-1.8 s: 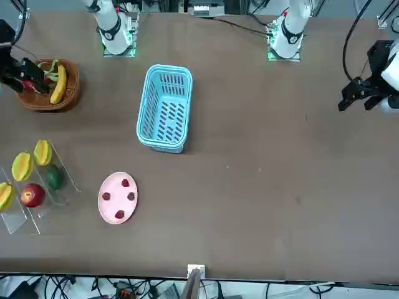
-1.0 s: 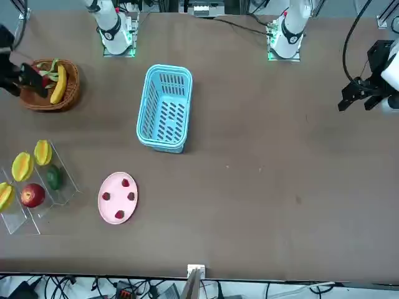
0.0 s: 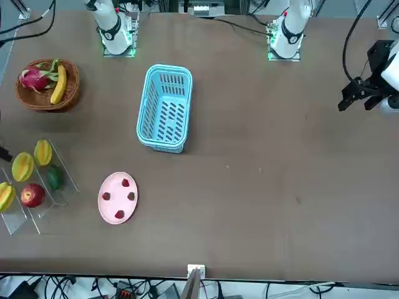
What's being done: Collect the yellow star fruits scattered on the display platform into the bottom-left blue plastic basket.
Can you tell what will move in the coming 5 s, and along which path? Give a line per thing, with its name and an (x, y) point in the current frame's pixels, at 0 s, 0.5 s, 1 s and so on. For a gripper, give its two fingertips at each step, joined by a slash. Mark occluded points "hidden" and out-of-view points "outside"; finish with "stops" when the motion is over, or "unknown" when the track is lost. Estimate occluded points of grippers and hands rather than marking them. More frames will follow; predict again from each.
yellow star fruit: (4, 197) (4, 197) (4, 197) (4, 197) (4, 197) (4, 197) (4, 197) (3, 196) (4, 192) (20, 178) (74, 152)
left gripper: (12, 159)/(3, 149) outside outside outside (4, 197)/(0, 186) (3, 197)/(0, 186) (3, 197)/(0, 186) (3, 196)/(0, 191) (4, 191)/(0, 187) (19, 176)/(16, 173) (76, 151)/(72, 146)

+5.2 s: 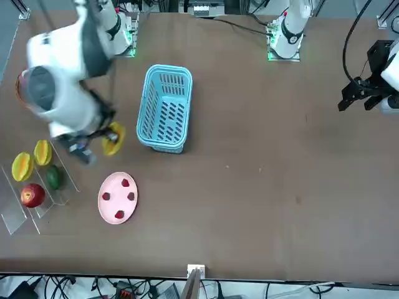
yellow star fruit: (113, 138) (140, 114) (154, 101) (163, 109) (166, 105) stops
left gripper: (117, 138)/(112, 132) (149, 109)/(141, 105) (160, 93)/(150, 89) (162, 98)/(148, 90) (146, 110)/(129, 97) (100, 135)/(85, 121) (55, 146)/(43, 135) (34, 150)/(25, 142) (28, 157)/(21, 148) (27, 164)/(21, 154) (27, 168)/(21, 158)

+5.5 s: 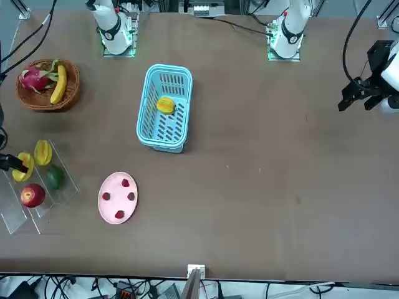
yellow star fruit: (22, 166) (23, 167) (24, 167) (25, 168) (27, 159) (62, 136) (106, 115) (146, 100) (165, 108) (171, 128) (172, 134)
left gripper: (27, 172)/(21, 162) (28, 171)/(22, 162) (28, 171)/(22, 163) (26, 172)/(21, 164) (28, 162)/(23, 157) (63, 141)/(59, 135) (108, 119)/(102, 113) (150, 101)/(143, 95) (165, 96)/(153, 88) (139, 107)/(125, 96) (105, 122)/(94, 110)

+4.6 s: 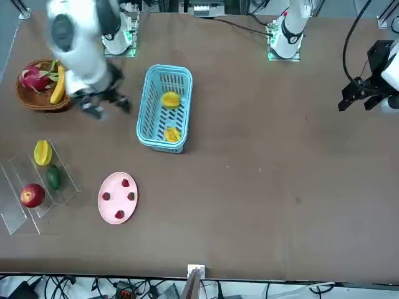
yellow star fruit: (43, 153) (43, 153) (43, 153) (43, 153) (43, 153) (43, 153) (43, 153) (44, 153) (43, 148) (51, 130) (86, 112)
left gripper: (130, 111)/(116, 98) (97, 125)/(86, 114) (63, 140)/(56, 129) (46, 149)/(41, 139) (45, 151)/(40, 140) (46, 150)/(41, 140) (47, 151)/(42, 142) (45, 151)/(41, 143) (44, 146)/(40, 140) (52, 129)/(48, 125) (88, 112)/(84, 107)

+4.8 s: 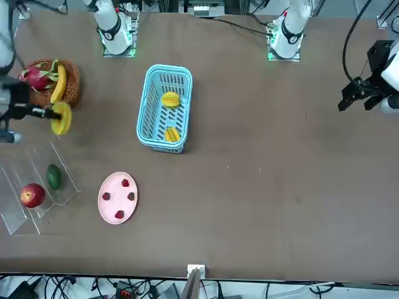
yellow star fruit: (60, 118) (112, 107) (155, 110) (161, 116) stops
left gripper: (61, 117)/(57, 113) (115, 108)/(111, 102) (160, 108)/(153, 103) (164, 107)/(152, 96) (137, 107)/(125, 95) (83, 98)/(73, 88) (48, 87)/(42, 80) (35, 80)/(27, 73) (31, 78)/(9, 73) (37, 82)/(7, 83) (37, 82)/(7, 83)

